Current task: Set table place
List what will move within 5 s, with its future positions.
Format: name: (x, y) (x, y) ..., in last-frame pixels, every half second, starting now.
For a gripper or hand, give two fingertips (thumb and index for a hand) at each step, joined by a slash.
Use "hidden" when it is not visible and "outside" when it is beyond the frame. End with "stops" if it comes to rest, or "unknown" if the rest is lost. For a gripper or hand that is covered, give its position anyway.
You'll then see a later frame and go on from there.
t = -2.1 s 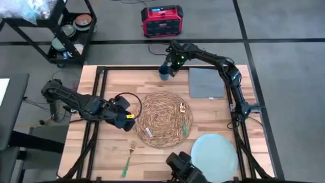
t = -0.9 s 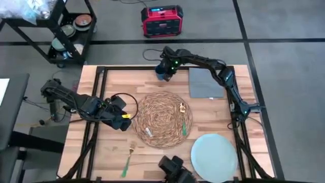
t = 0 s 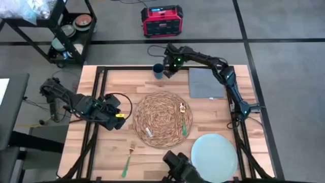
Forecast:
right gripper: (161, 69)/(165, 71) (158, 69)/(161, 71) (155, 70)/(158, 72) (169, 70)/(174, 70) (183, 70)/(190, 69) (187, 75)/(196, 74) (182, 72)/(191, 72) (187, 71)/(194, 72) (183, 70)/(190, 71) (185, 60)/(192, 60) (192, 62)/(198, 62)
human hand: outside outside outside outside (202, 175)/(209, 170) (200, 179)/(207, 173) (198, 176)/(206, 169) (203, 173)/(212, 166) (196, 175)/(206, 168) (199, 169)/(210, 162) (208, 168)/(218, 161)

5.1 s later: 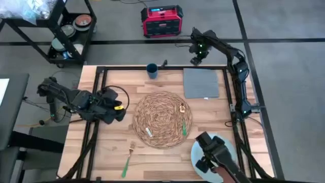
gray cloth napkin: (201, 83) (201, 83) (201, 83) (202, 83) (202, 83) (203, 82) (201, 85) (200, 89) (203, 92) stops
right gripper: (193, 63)/(200, 63) (188, 68)/(194, 68) (186, 71)/(192, 71) (187, 72)/(192, 72) (190, 72)/(194, 72) (192, 72)/(195, 72) (190, 78)/(192, 78) (187, 87)/(189, 88) (190, 95)/(192, 95) (194, 89)/(196, 89) (198, 82)/(202, 82)
human hand: (210, 168)/(220, 161) (206, 173)/(216, 166) (203, 175)/(215, 162) (204, 175)/(217, 162) (206, 175)/(219, 162) (209, 174)/(221, 163) outside outside outside outside outside

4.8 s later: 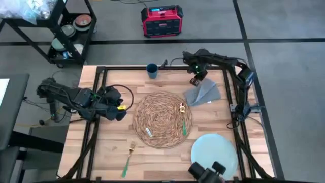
left gripper: (117, 115)/(117, 106) (117, 115)/(117, 106) (117, 115)/(117, 106) (121, 117)/(122, 108) (132, 124)/(134, 114) (136, 153)/(143, 145) (128, 171)/(139, 163) (124, 165)/(136, 159) (121, 162)/(131, 157) (125, 162)/(132, 160) (129, 163)/(132, 162)
right gripper: (198, 82)/(200, 82) (199, 83)/(205, 83) (200, 82)/(207, 80) (199, 85)/(206, 82) (205, 93)/(211, 89) (217, 97)/(222, 94) (217, 98)/(223, 94) (217, 100)/(224, 99) stops

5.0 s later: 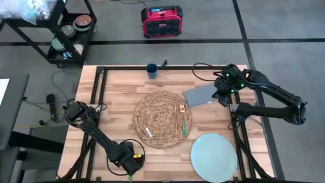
gold fork with green handle: (131, 164) (144, 136) (156, 113) (169, 95) (169, 85) (160, 82) (148, 82) (127, 93) (123, 95) (126, 95) (126, 96)
left gripper: (129, 163)/(132, 162) (143, 134)/(145, 134) (155, 112)/(158, 113) (168, 94)/(170, 95) (168, 85)/(170, 86) (160, 82)/(161, 83) (148, 81)/(149, 83) (126, 91)/(128, 92) (122, 93)/(125, 93) (123, 93)/(129, 93) (153, 82)/(157, 78)
right gripper: (219, 101)/(225, 101) (220, 101)/(226, 101) (221, 100)/(227, 100) (222, 99)/(229, 99) (222, 98)/(229, 98) (221, 98)/(228, 98) (221, 97)/(227, 97) stops

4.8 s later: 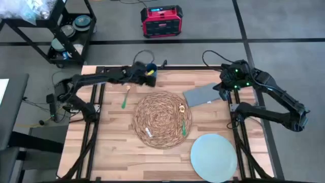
left gripper: (141, 83)/(145, 79) (171, 80)/(175, 75) (183, 89)/(187, 83) (187, 95)/(189, 89) (189, 98)/(190, 92) (189, 98)/(190, 93) (187, 96)/(189, 91) (185, 94)/(187, 88) (187, 95)/(189, 89) (189, 97)/(191, 91) (189, 96)/(190, 93)

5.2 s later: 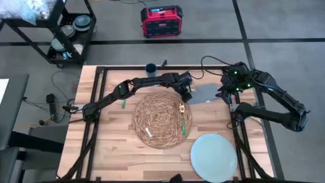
gray cloth napkin: (202, 94) (190, 92) (179, 90) (166, 90) (151, 103) (136, 115) (133, 118) (130, 121) (126, 120) (125, 123) (125, 127)
left gripper: (188, 96)/(189, 94) (180, 94)/(181, 92) (171, 92)/(172, 90) (161, 94)/(162, 92) (143, 109)/(144, 107) (126, 125)/(127, 123) (122, 129)/(124, 127) (119, 133)/(121, 131) (115, 128)/(116, 126) (115, 129)/(117, 126) (116, 133)/(118, 128)

